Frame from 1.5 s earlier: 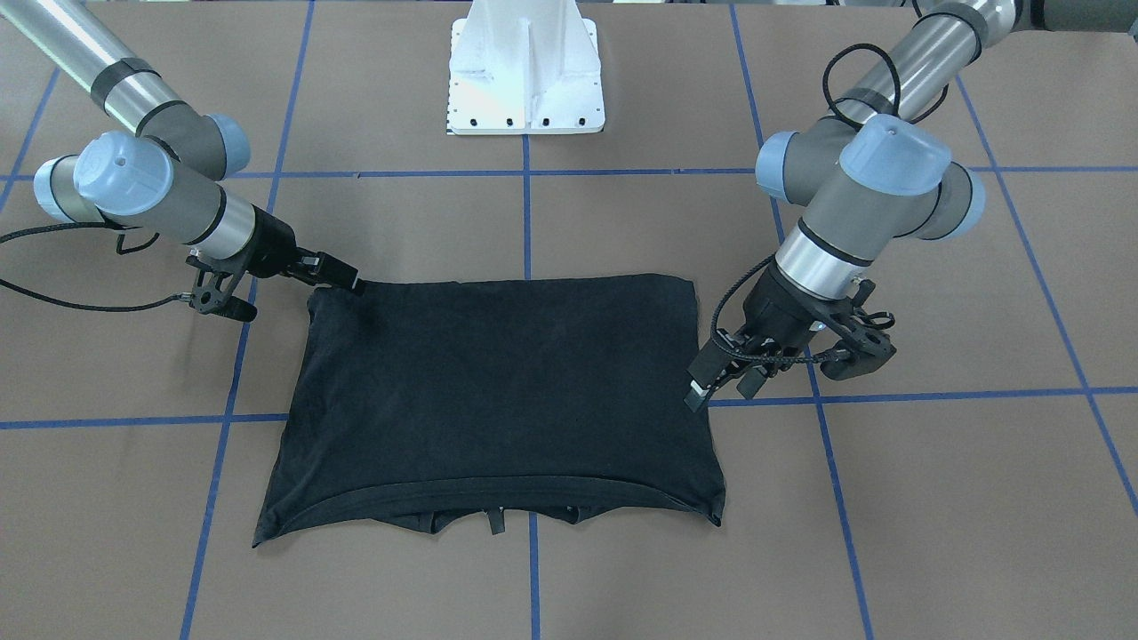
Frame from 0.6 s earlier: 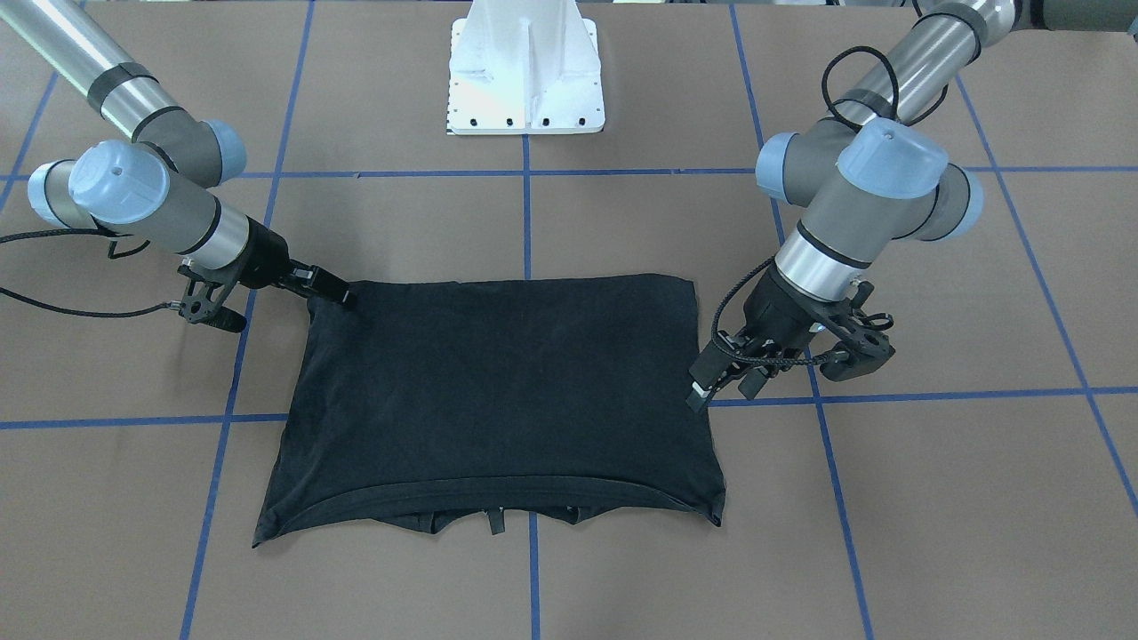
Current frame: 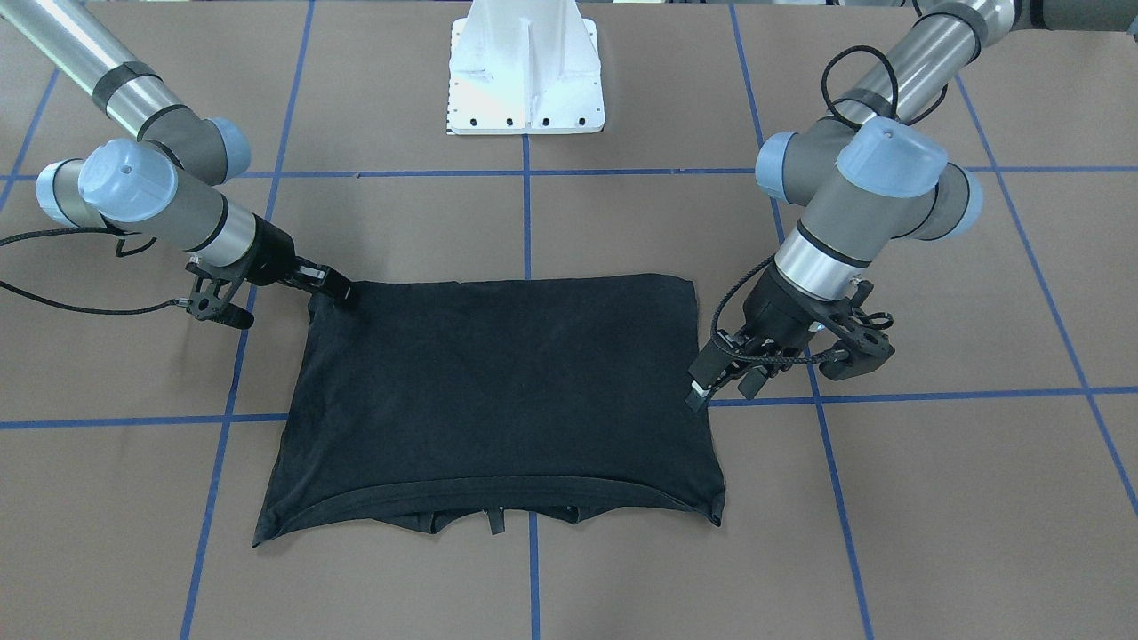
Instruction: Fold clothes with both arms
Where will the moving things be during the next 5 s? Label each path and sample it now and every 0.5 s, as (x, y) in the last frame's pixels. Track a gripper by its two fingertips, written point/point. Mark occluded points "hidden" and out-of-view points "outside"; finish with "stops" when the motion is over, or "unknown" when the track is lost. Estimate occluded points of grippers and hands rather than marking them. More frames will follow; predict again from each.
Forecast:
black folded shirt: (498, 402) (498, 368) (498, 333) (497, 307) (498, 299) (499, 291) stops
robot's left gripper: (742, 397)/(693, 408) (740, 396)/(691, 407) (739, 395)/(690, 405) (737, 393)/(688, 403) (726, 382)/(676, 390) (727, 340)/(680, 346) (721, 299)/(676, 304) (712, 291)/(667, 296) (709, 291)/(666, 297) (702, 289)/(661, 294) (696, 290)/(660, 294)
robot's right gripper: (356, 299)/(326, 292) (353, 271)/(350, 270) (400, 169)/(397, 170) (439, 109)/(436, 110) (453, 89)/(432, 93) (449, 132)/(405, 140) (429, 175)/(385, 181) (424, 184)/(380, 190) stops

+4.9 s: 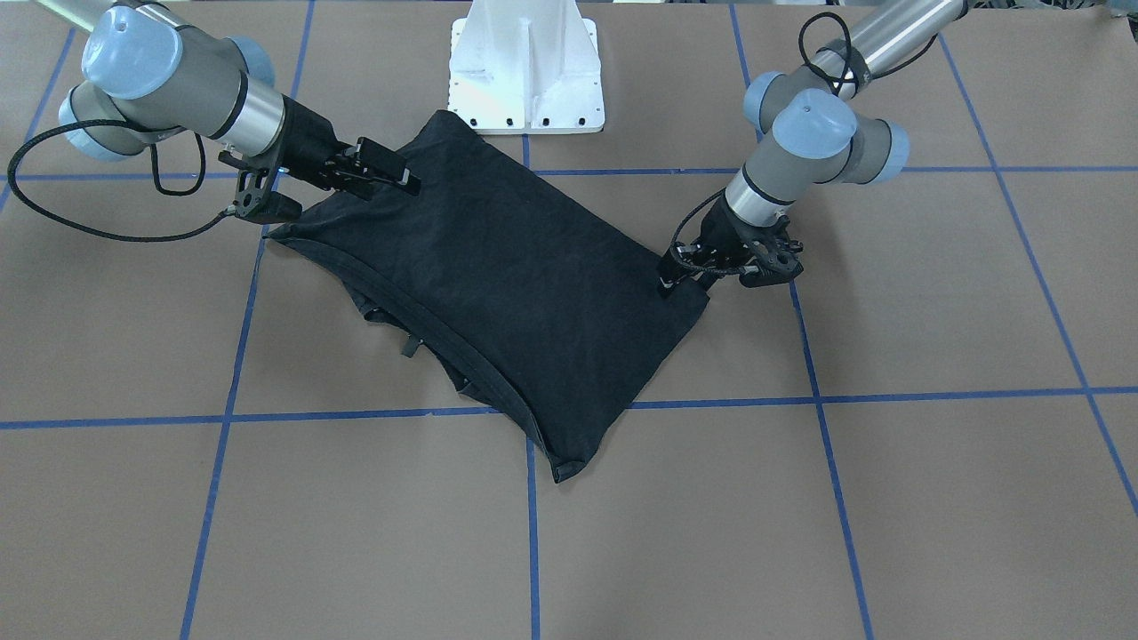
black folded shirt: (500, 288) (510, 294) (519, 301) (529, 307) (539, 342) (549, 375) (559, 391) stops
robot's left gripper: (698, 290)/(661, 295) (680, 293)/(669, 295) (679, 294)/(678, 294) (702, 338)/(701, 338) (696, 416)/(695, 416) (688, 486)/(687, 487) (696, 509)/(693, 509) (753, 497)/(708, 505) (805, 415)/(748, 412) (817, 380)/(761, 373) (817, 378)/(761, 371)
robot's right gripper: (418, 189)/(375, 195) (416, 191)/(372, 197) (413, 194)/(370, 199) (406, 199)/(363, 204) (402, 201)/(360, 206) (400, 202)/(358, 207) (396, 206)/(354, 210) (395, 219)/(351, 228) (423, 238)/(371, 255) (454, 233)/(397, 252) (459, 229)/(401, 245)

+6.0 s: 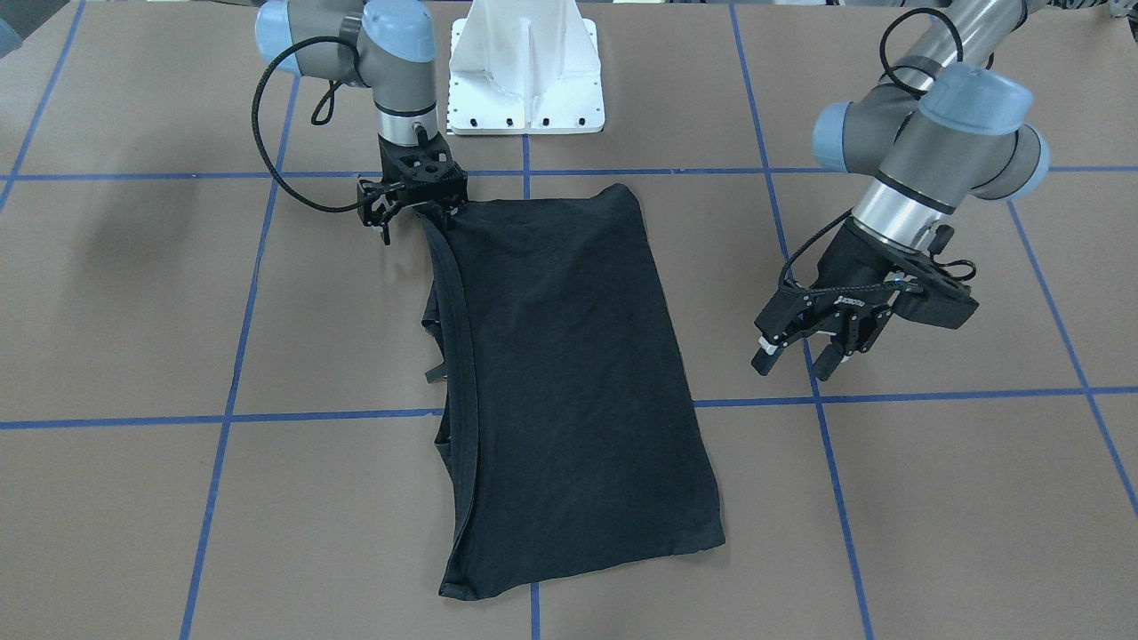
robot's right gripper: (444, 228)/(390, 242) (431, 241)/(376, 255) (399, 257)/(341, 271) (400, 255)/(340, 272) (443, 246)/(386, 264) (450, 239)/(398, 258) (438, 250)/(406, 262) stops

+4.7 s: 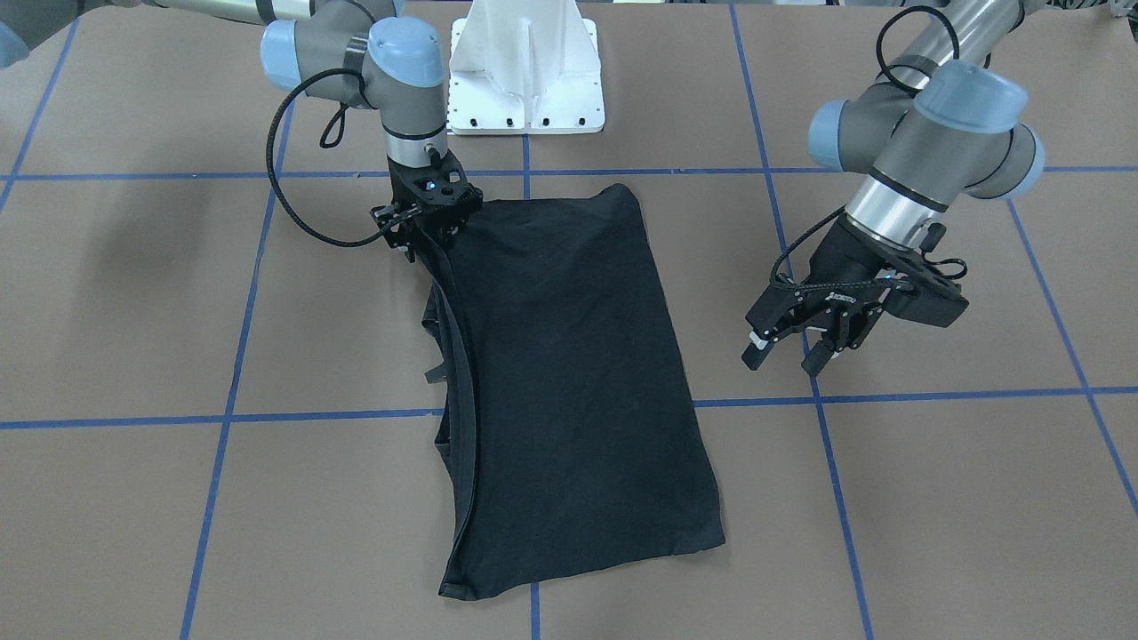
robot's right gripper: (446, 246)/(412, 259) (446, 247)/(413, 259) (432, 255)/(426, 257) (427, 261)/(426, 262) (420, 257)/(419, 257) (413, 252)/(412, 252) (413, 255)/(399, 259) (441, 248)/(386, 262) (447, 269)/(389, 284) (439, 282)/(381, 297) (426, 294)/(366, 309)

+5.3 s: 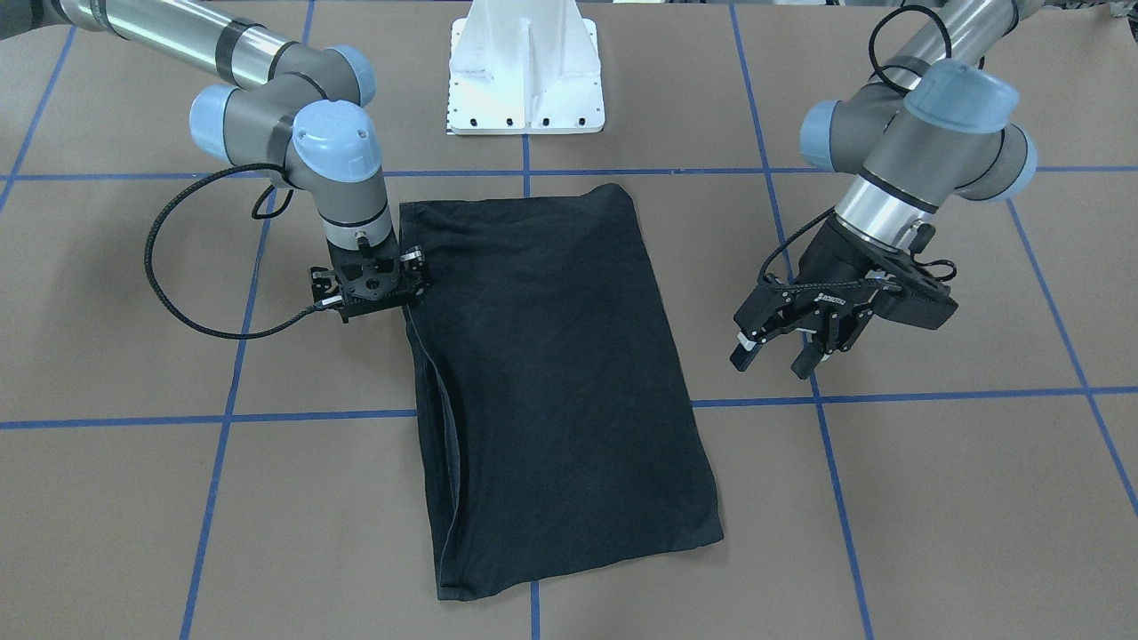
robot's left gripper: (795, 376)/(738, 368) (793, 376)/(736, 368) (794, 376)/(738, 368) (797, 376)/(740, 369) (795, 377)/(738, 370) (791, 375)/(734, 367) (785, 367)/(729, 357) (738, 311)/(687, 295) (676, 249)/(636, 236) (648, 215)/(613, 209) (645, 200)/(611, 198)
robot's right gripper: (412, 303)/(351, 318) (408, 308)/(345, 323) (455, 339)/(390, 357) (464, 400)/(398, 418) (432, 425)/(365, 441) (396, 438)/(327, 456) (398, 410)/(328, 430) (406, 329)/(338, 344) (429, 269)/(365, 281) (444, 245)/(385, 260) (445, 242)/(387, 257)

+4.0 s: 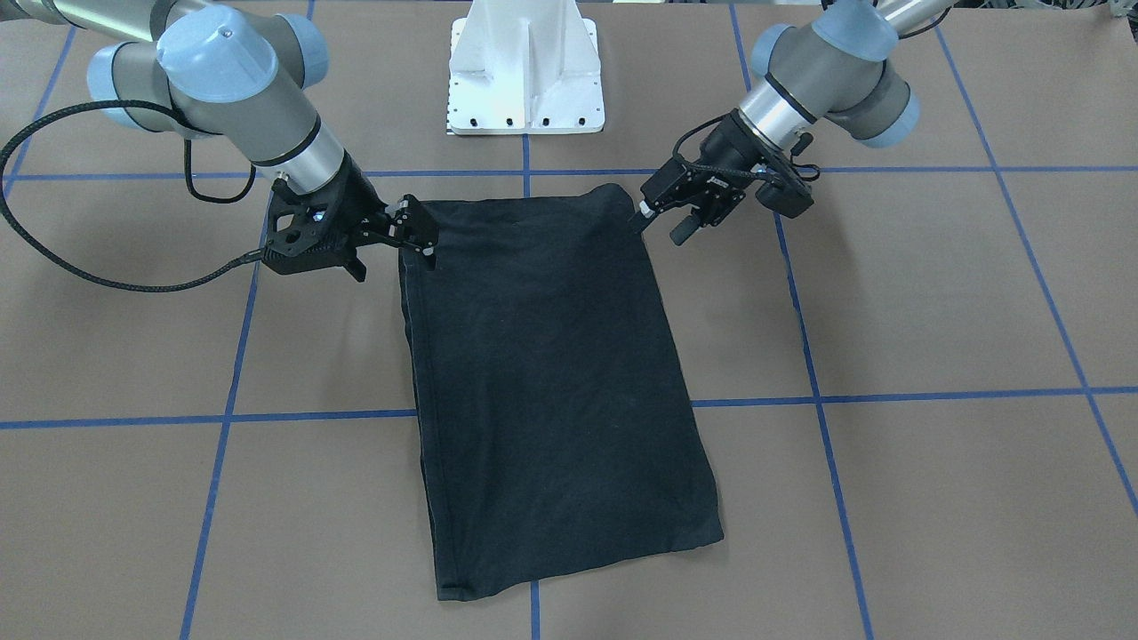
robot's left gripper: (671, 243)/(632, 232) (649, 214)/(614, 208) (644, 199)/(610, 197) (636, 200)/(602, 199) (625, 204)/(597, 204) (613, 206)/(603, 206) (623, 208)/(601, 208) (624, 209)/(601, 209) (612, 209)/(611, 209) (609, 203)/(608, 203) (608, 199)/(607, 199)
robot's right gripper: (431, 266)/(368, 277) (444, 244)/(385, 260) (445, 242)/(387, 257) (445, 241)/(387, 257) (445, 240)/(387, 256) (444, 240)/(386, 256) (440, 242)/(383, 257) (439, 242)/(382, 257) (432, 244)/(375, 257) (447, 235)/(394, 238) (453, 225)/(400, 221)

